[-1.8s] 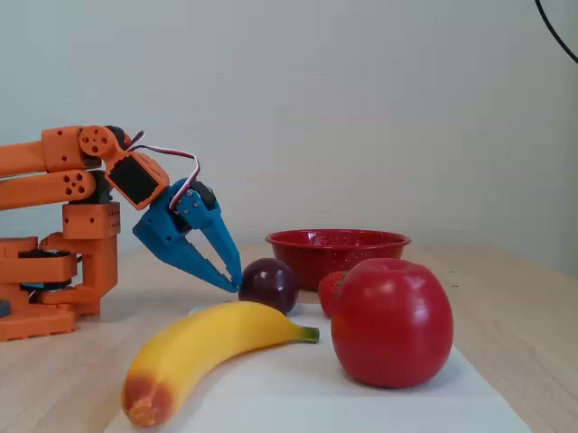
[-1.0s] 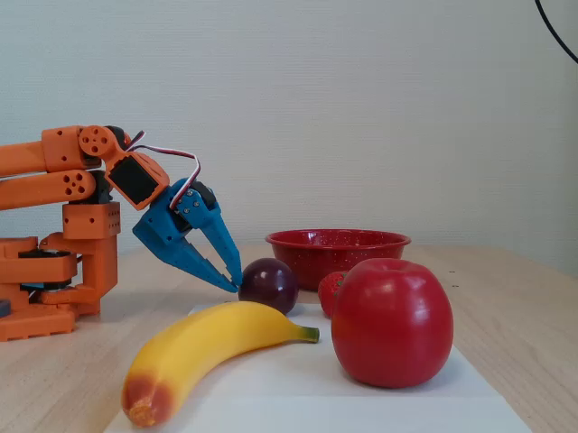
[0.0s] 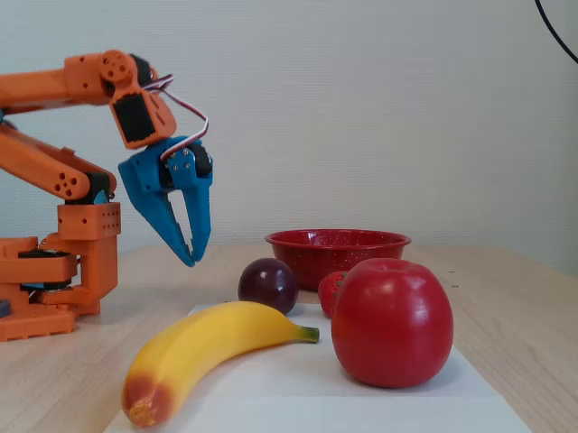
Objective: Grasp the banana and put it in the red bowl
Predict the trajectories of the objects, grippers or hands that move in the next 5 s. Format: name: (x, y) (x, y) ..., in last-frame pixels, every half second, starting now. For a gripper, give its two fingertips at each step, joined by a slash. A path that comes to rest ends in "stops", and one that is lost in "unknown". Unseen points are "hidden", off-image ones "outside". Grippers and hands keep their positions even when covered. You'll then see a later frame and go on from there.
yellow banana: (208, 345) (208, 345) (208, 345) (208, 345) (208, 345) (208, 345) (209, 346) (212, 346) (219, 346) (202, 315) (251, 233)
blue gripper: (191, 266)/(198, 261) (194, 260)/(201, 256) (196, 257)/(214, 255) (193, 269)/(268, 264) (175, 289)/(306, 265) (165, 316)/(303, 297) (169, 335)/(299, 328) (172, 342)/(280, 354) (177, 350)/(255, 375) (165, 316)/(222, 344) (208, 242)/(268, 261)

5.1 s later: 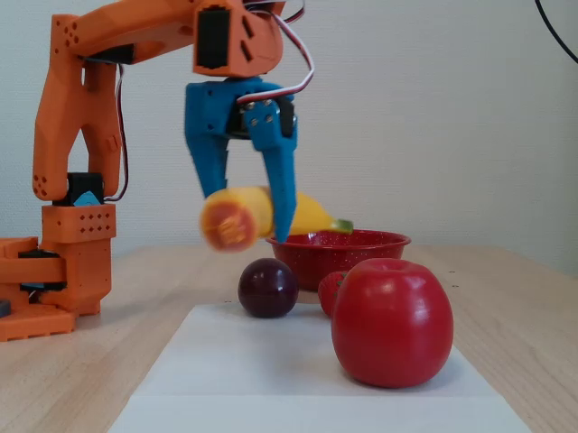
yellow banana: (265, 214) (304, 173) (328, 154) (331, 174) (336, 202) (340, 231) (326, 227) (321, 226) (344, 230) stops
blue gripper: (219, 226)/(281, 242) (267, 192)/(318, 178) (296, 177)/(336, 147) (298, 187)/(332, 161) (301, 193)/(334, 172) (305, 200)/(337, 183) (297, 153)/(310, 143) (261, 139)/(266, 133) (243, 180)/(247, 172) (265, 241)/(267, 233) (262, 267)/(265, 261)

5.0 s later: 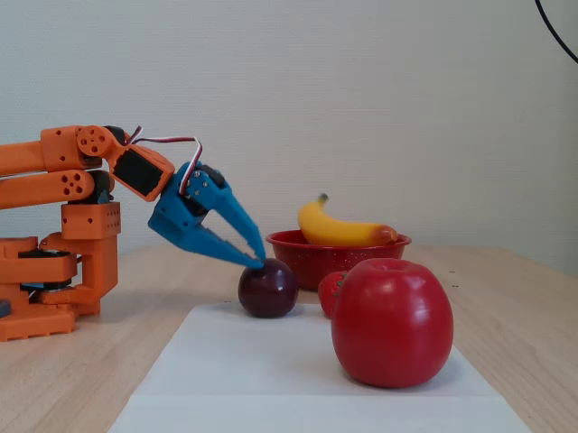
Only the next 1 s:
blue gripper: (262, 267)/(265, 261) (234, 294)/(238, 288) (234, 294)/(238, 288)

